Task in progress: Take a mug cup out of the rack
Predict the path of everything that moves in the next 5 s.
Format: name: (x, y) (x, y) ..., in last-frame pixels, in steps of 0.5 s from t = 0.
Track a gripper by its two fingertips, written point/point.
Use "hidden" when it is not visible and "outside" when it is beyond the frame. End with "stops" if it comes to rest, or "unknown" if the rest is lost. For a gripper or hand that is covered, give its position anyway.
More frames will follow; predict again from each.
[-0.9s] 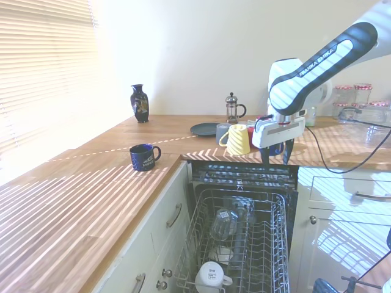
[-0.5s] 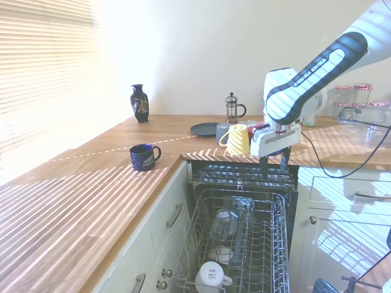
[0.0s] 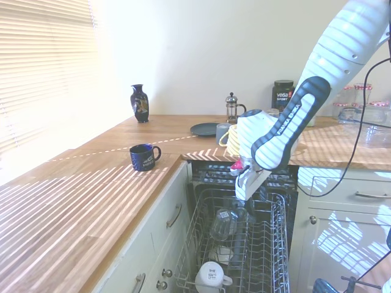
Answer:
white mug: (211, 278) (211, 278) (211, 278) (209, 278) (208, 277) (207, 277) (205, 277) (203, 274) (201, 270) (199, 262) (199, 247)
gripper: (262, 200)/(252, 213) (244, 227)/(236, 244) (233, 248)/(229, 268) (224, 259)/(224, 278) (219, 264)/(221, 283) (219, 268)/(221, 287) (218, 272)/(219, 288) (218, 276)/(218, 283) (218, 277)/(218, 279) (214, 266)/(214, 268) (215, 248)/(215, 249)

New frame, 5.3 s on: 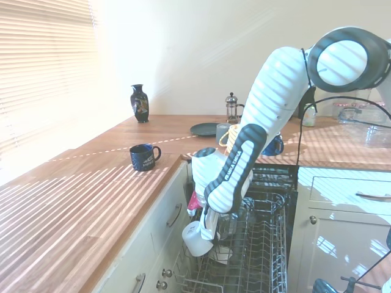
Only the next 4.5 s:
white mug: (200, 238) (212, 219) (219, 185) (219, 159) (218, 136) (213, 141) (213, 143) stops
gripper: (216, 238)/(215, 240) (230, 222)/(230, 223) (237, 190)/(236, 191) (231, 160)/(230, 160) (230, 140)/(229, 140) (224, 146)/(223, 146) (225, 152)/(224, 152) (230, 150)/(230, 151) (228, 151)/(226, 152) (228, 145)/(221, 149)

